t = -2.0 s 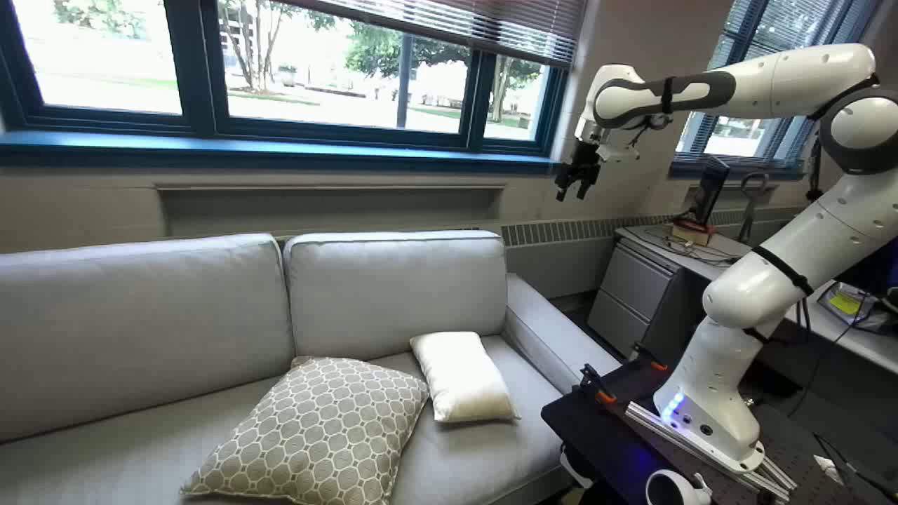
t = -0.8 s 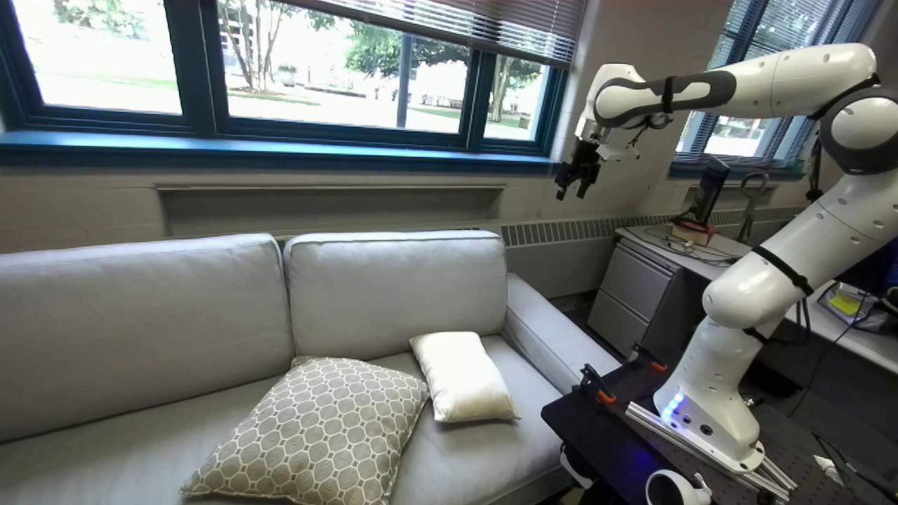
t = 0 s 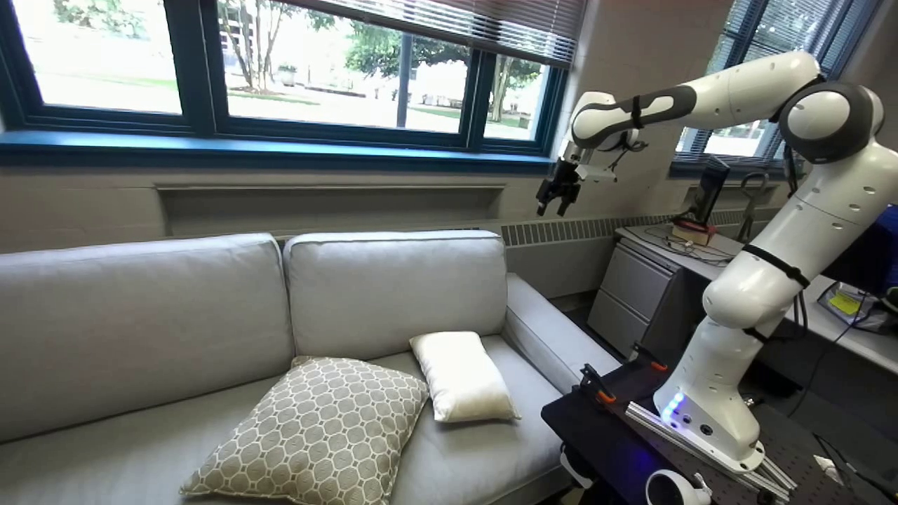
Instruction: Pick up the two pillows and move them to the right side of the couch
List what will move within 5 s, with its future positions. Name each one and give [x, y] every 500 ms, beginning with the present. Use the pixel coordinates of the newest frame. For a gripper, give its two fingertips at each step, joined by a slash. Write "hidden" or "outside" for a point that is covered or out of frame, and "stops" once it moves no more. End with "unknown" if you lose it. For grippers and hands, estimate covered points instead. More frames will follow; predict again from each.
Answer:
gripper: [559, 215]/[540, 215] [531, 241]/[513, 239] [514, 260]/[495, 256] [509, 275]/[490, 268] [510, 275]/[491, 267] [505, 282]/[485, 276] [494, 304]/[472, 300] [484, 327]/[463, 323] [483, 349]/[462, 344] [492, 358]/[470, 353] [492, 369]/[472, 363]

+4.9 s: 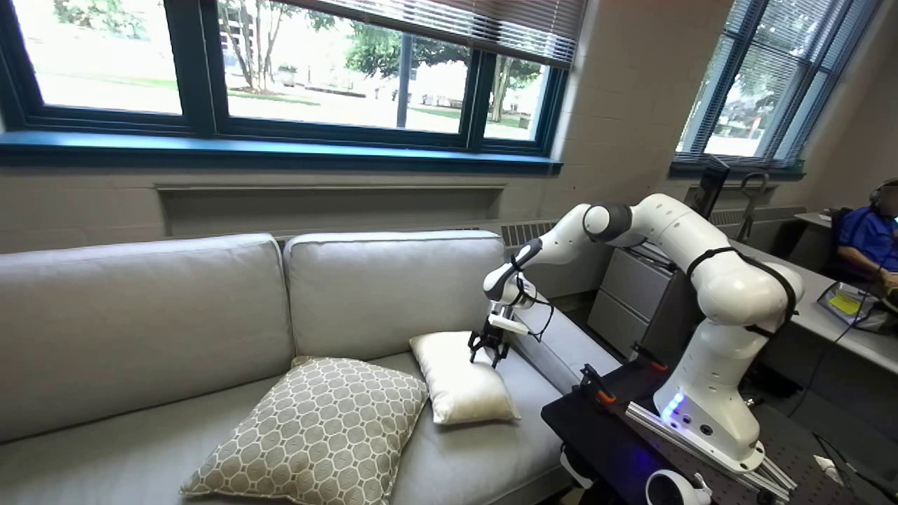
small white pillow: [462, 379] [458, 380] [456, 379] [460, 367] [501, 355] [536, 347] [549, 339] [550, 338] [551, 341] [545, 339] [540, 337]
gripper: [494, 368]/[473, 362] [478, 369]/[469, 366] [469, 362]/[469, 362] [473, 342]/[473, 342] [505, 326]/[505, 326] [543, 318]/[543, 318] [556, 307]/[556, 307] [552, 310]/[552, 311] [556, 312]/[556, 312] [548, 309]/[548, 309] [543, 305]/[542, 305]

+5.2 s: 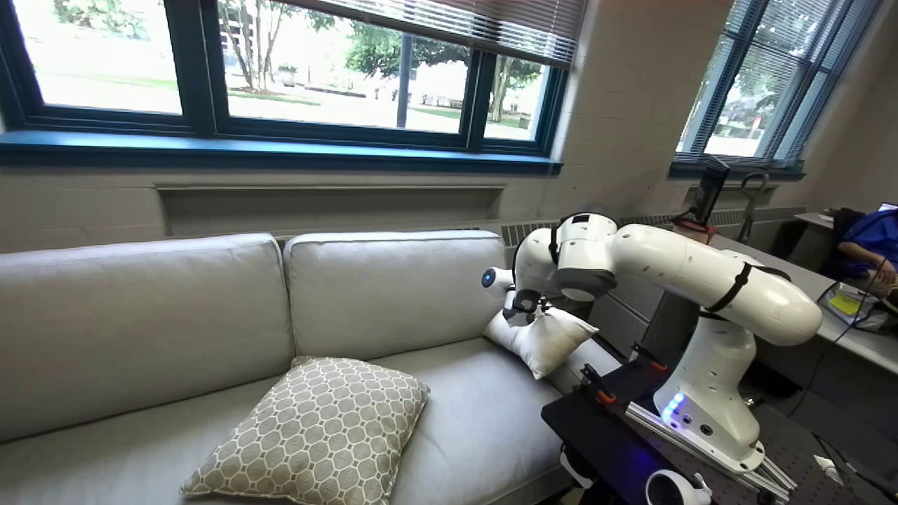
gripper: [542, 307]/[541, 307] [532, 323]/[532, 323] [530, 326]/[524, 328] [525, 316]/[507, 321] [498, 311]/[474, 315] [475, 304]/[454, 304] [447, 307]/[429, 304] [443, 327]/[426, 318] [450, 348]/[431, 335] [440, 357]/[417, 346] [432, 365]/[408, 358]

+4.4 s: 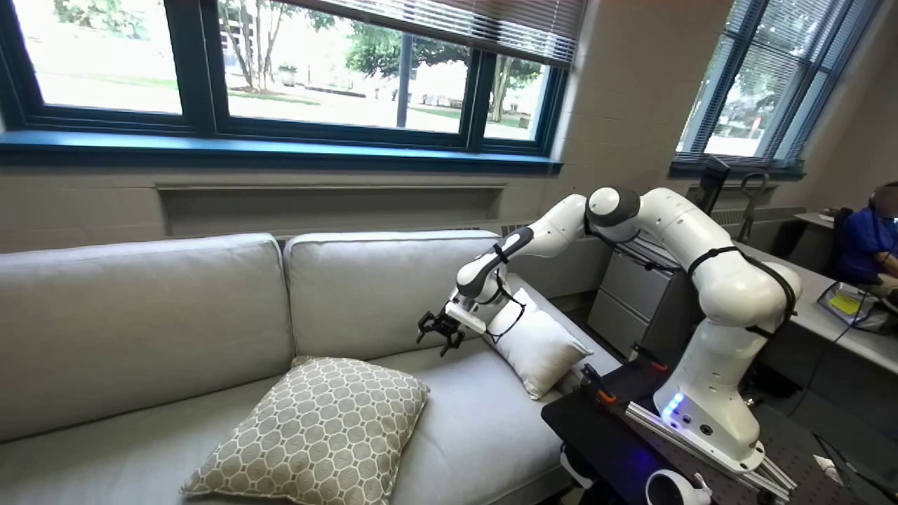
gripper: [441, 355]/[419, 343] [435, 364]/[411, 355] [423, 377]/[398, 373] [421, 393]/[396, 389] [408, 393]/[388, 388] [405, 404]/[400, 403] [413, 404]/[402, 402] [429, 407]/[406, 401] [429, 413]/[407, 404] [420, 409]/[402, 393] [420, 418]/[403, 401]

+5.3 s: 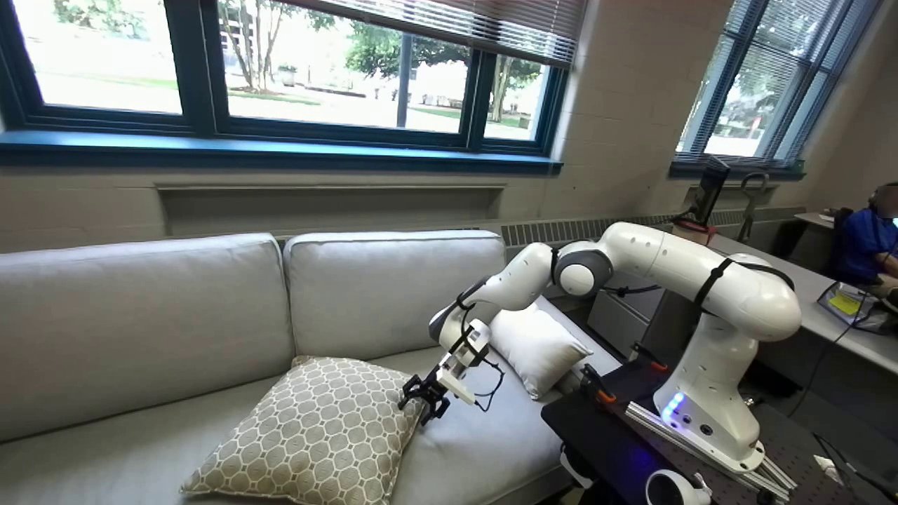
beige patterned pillow: [319, 435] [316, 435] [315, 435] [314, 435] [314, 436] [328, 435] [347, 433] [368, 429] [417, 415] [432, 426] [432, 426]
gripper: [422, 422]/[401, 408] [409, 414]/[399, 408] [404, 410]/[401, 409] [405, 414]/[402, 413] [405, 411]/[403, 411] [409, 407]/[407, 407] [419, 405]/[416, 405] [445, 373]/[442, 373] [489, 350]/[487, 350] [531, 338]/[529, 338] [526, 340]/[519, 341]

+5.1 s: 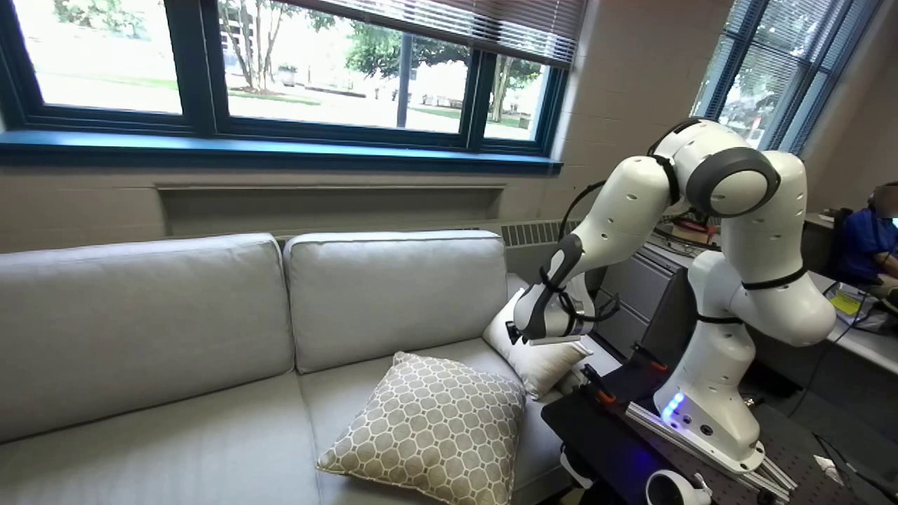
gripper: [521, 340]/[512, 341] [479, 342]/[457, 347] [466, 357]/[445, 361] [470, 376]/[452, 378] [464, 388]/[450, 385] [447, 388]/[442, 387] [432, 385]/[431, 385] [436, 384]/[435, 384] [457, 379]/[456, 379] [502, 375]/[488, 379] [518, 365]/[499, 372]

